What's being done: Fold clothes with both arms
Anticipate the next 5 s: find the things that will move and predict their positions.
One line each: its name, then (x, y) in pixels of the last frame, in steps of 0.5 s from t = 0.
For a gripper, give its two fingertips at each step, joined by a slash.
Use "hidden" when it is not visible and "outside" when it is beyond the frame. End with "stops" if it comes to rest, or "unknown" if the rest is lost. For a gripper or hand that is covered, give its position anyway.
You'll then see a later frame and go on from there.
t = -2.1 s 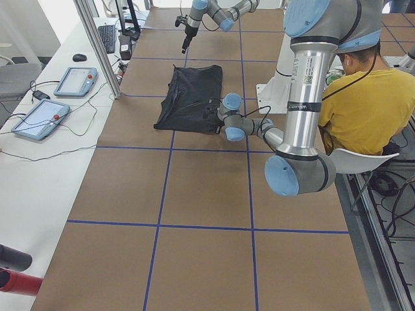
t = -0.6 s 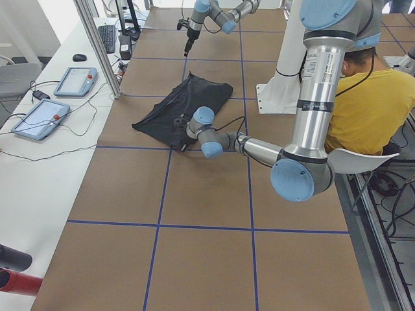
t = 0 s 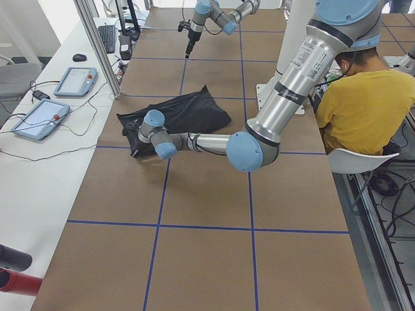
black garment: (174, 118) (172, 119) (171, 121) (170, 122) (170, 122) (170, 122) (170, 122) (171, 121) (173, 120) (185, 114) (186, 112)
robot's left gripper: (136, 157)/(136, 156) (125, 150)/(126, 150) (131, 151)/(141, 142) (133, 152)/(145, 142) stops
robot's right gripper: (187, 59)/(190, 52) (188, 62)/(191, 55) (180, 74)/(185, 68) (174, 88)/(181, 82) (176, 96)/(182, 91) (176, 101)/(182, 97) (178, 103)/(183, 99) (179, 101)/(180, 101) (183, 98)/(184, 97) (200, 91)/(200, 91) (203, 90)/(203, 89)

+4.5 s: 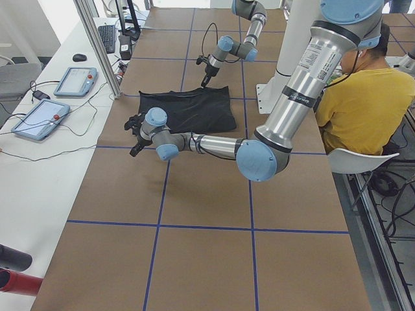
robot's right gripper: (201, 91)/(201, 91) (202, 90)/(203, 89) (191, 86)/(195, 80) (176, 93)/(181, 85) (174, 97)/(179, 87) (177, 98)/(180, 91) (178, 94)/(178, 94) (178, 96)/(179, 93) (178, 96)/(180, 93) stops

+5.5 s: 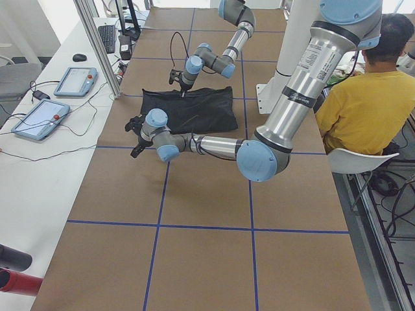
robot's left gripper: (135, 155)/(147, 144) (135, 155)/(147, 144) (135, 155)/(147, 144) (135, 155)/(147, 144) (136, 156)/(147, 144) (136, 156)/(148, 144) (136, 156)/(148, 144) (137, 156)/(148, 145) (137, 156)/(148, 145) (139, 153)/(149, 141) (163, 138)/(169, 124)
robot's right gripper: (181, 97)/(181, 95) (181, 94)/(181, 93) (182, 91)/(182, 91) (184, 89)/(184, 87) (184, 91)/(185, 82) (196, 96)/(197, 84) (202, 97)/(204, 84) (203, 93)/(204, 81) (208, 84)/(209, 71) (208, 77)/(209, 65) (209, 74)/(213, 66)

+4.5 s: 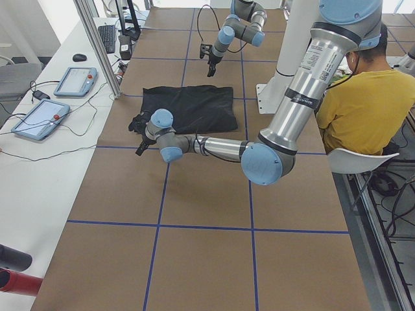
robot's left gripper: (140, 152)/(150, 139) (167, 137)/(172, 122) (203, 130)/(205, 114) (225, 131)/(225, 116) (231, 131)/(230, 118) (230, 125)/(230, 124) stops
robot's right gripper: (209, 76)/(209, 65) (210, 74)/(213, 66) (213, 76)/(217, 72) (214, 76)/(218, 72) (214, 77)/(218, 72) (214, 77)/(219, 72) (217, 80)/(223, 76) (219, 90)/(226, 87) (217, 97)/(224, 93) (215, 99)/(221, 96) (214, 100)/(220, 97)

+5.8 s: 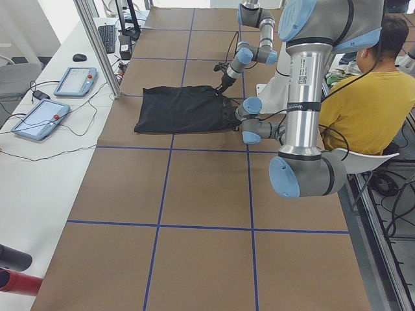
black garment: (187, 110) (199, 104) (210, 98) (214, 96) (215, 95) (211, 96) (208, 96) (207, 97) stops
robot's left gripper: (230, 123)/(230, 123) (234, 113)/(234, 113) (247, 95)/(247, 95) (254, 85)/(254, 85) (239, 87)/(239, 87) (221, 87)/(221, 87) (205, 92)/(205, 92) (195, 99)/(195, 99) (192, 104)/(192, 104) (191, 107)/(192, 102) (182, 105)/(187, 92)
robot's right gripper: (215, 98)/(216, 97) (217, 92)/(217, 92) (241, 78)/(242, 77) (251, 68)/(251, 68) (239, 65)/(239, 65) (227, 69)/(227, 68) (215, 70)/(215, 70) (204, 77)/(204, 77) (196, 80)/(197, 80) (189, 79)/(192, 77) (185, 77)/(192, 71)

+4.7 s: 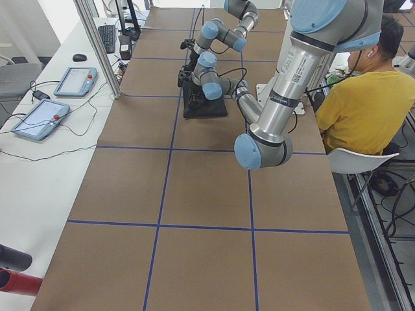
robot's left gripper: (189, 105)/(190, 97) (180, 107)/(185, 95) (179, 109)/(185, 97) (179, 108)/(185, 96) (179, 107)/(186, 95) (180, 107)/(186, 95) (180, 111)/(187, 99) (169, 126)/(179, 115) (162, 154)/(175, 141) (159, 191)/(171, 174) (162, 228)/(175, 208)
robot's right gripper: (185, 78)/(190, 74) (191, 80)/(198, 74) (208, 89)/(211, 84) (205, 88)/(205, 88) (182, 90)/(182, 90) (168, 90)/(168, 90) (169, 82)/(171, 80) (185, 57)/(187, 49) (197, 30)/(196, 22) (211, 12)/(208, 6) (221, 8)/(220, 3)

